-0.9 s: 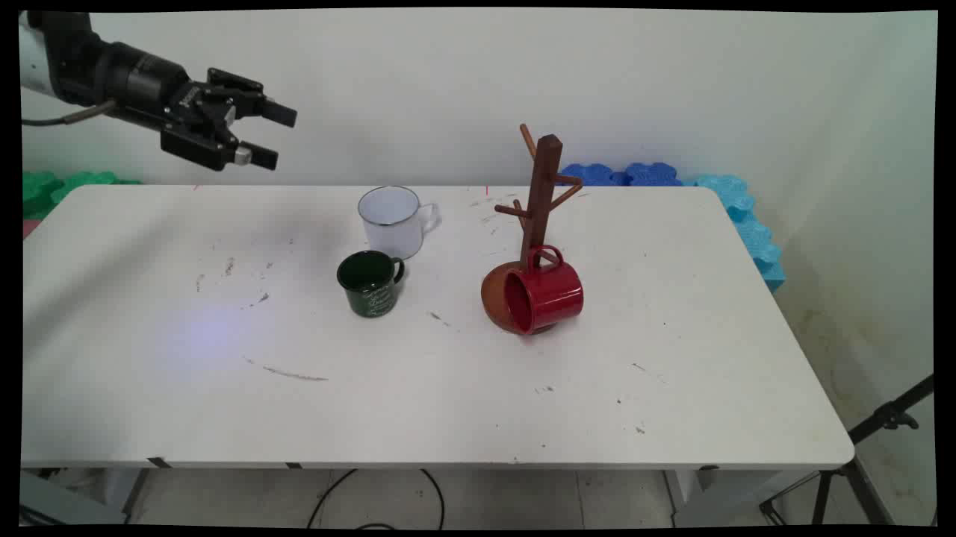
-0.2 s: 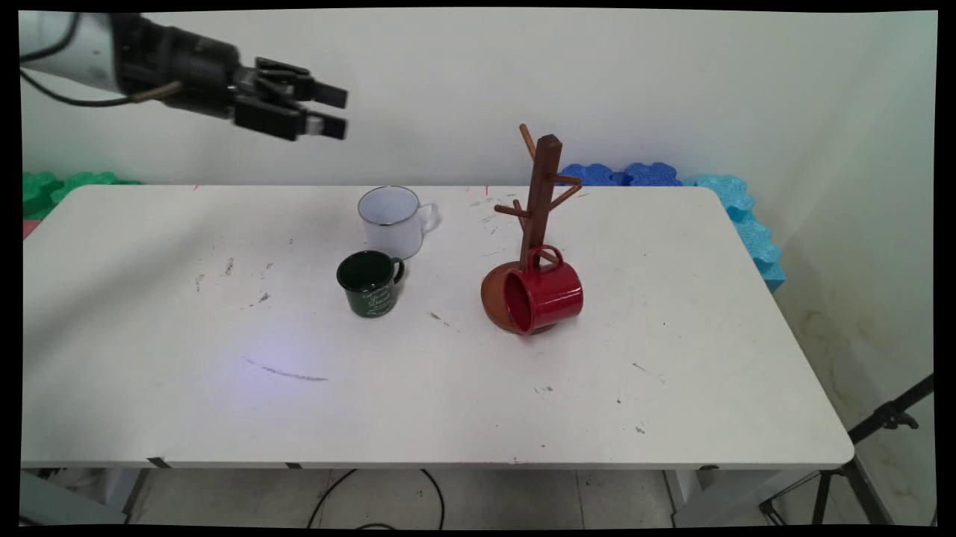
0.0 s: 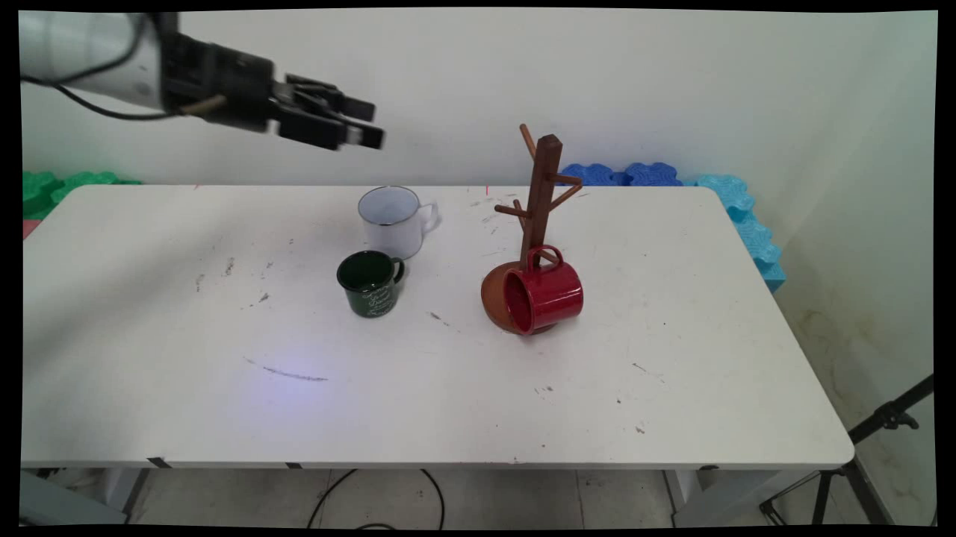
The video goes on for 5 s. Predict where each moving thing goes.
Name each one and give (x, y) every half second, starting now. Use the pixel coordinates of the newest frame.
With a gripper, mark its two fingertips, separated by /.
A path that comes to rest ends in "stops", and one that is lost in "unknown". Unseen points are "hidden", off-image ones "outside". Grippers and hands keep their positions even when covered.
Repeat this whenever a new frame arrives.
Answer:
red mug: (544, 294) (544, 294) (544, 294) (544, 294) (544, 294) (544, 294) (544, 294) (545, 292) (553, 292) (564, 295) (546, 296)
black robot gripper: (372, 112)/(381, 139) (441, 170)/(464, 196) (475, 236)/(507, 266) (491, 284)/(528, 314) (509, 300)/(547, 327) (528, 303)/(566, 326) (538, 299)/(571, 319) (553, 304)/(571, 315) (565, 308)/(579, 316) (576, 313)/(589, 322) (557, 319)/(569, 329)

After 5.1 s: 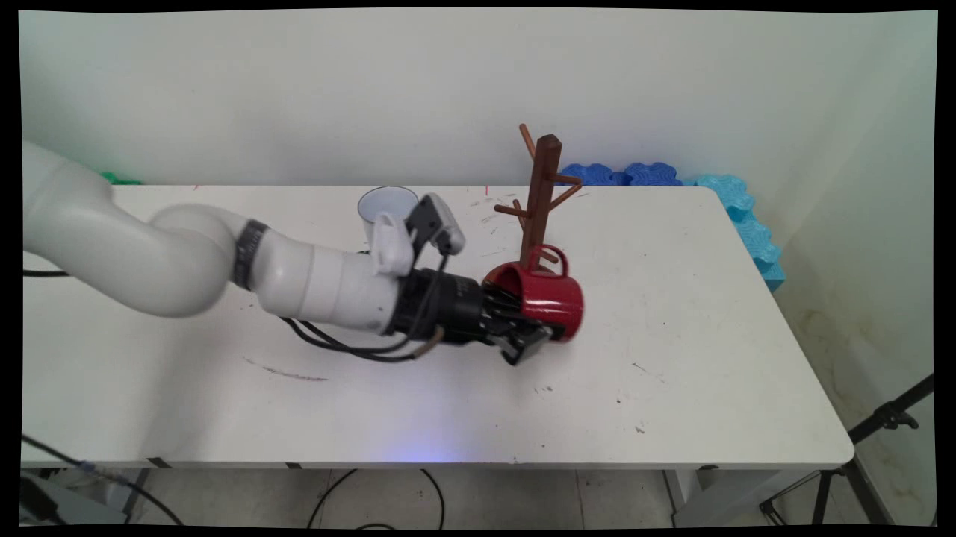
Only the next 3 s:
red mug: (539, 297) (493, 279) (462, 285) (414, 272) (399, 285) (384, 297) (370, 307)
black robot gripper: (550, 321)/(562, 331) (501, 305)/(510, 316) (463, 313)/(469, 325) (410, 303)/(413, 315) (393, 314)/(394, 326) (376, 324)/(376, 337) (361, 333)/(360, 346)

